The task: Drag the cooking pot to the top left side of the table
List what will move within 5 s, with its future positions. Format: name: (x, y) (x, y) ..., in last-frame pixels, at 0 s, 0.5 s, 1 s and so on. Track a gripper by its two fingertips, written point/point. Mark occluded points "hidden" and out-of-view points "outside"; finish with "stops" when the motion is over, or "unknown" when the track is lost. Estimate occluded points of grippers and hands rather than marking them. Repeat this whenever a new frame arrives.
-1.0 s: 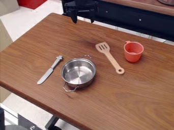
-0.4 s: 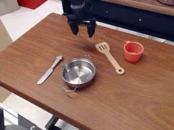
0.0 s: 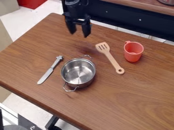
steel cooking pot: (78, 73) (78, 73) (78, 73) (78, 73) (78, 73) (80, 73) (83, 71) (80, 51) (73, 34) (75, 35) (77, 37)
black robot gripper: (72, 34)/(86, 37) (66, 41)/(79, 46) (64, 50)/(76, 57) (63, 59)/(75, 66) (63, 63)/(75, 71) (68, 66)/(71, 68) (70, 65)/(73, 66) (67, 47)/(69, 48) (60, 33)/(62, 33) (62, 34)/(65, 34) (65, 37)/(67, 37)

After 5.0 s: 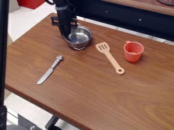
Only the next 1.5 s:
black robot gripper: (65, 37)/(67, 37) (59, 32)/(71, 33) (59, 28)/(73, 29) (56, 29)/(70, 31)

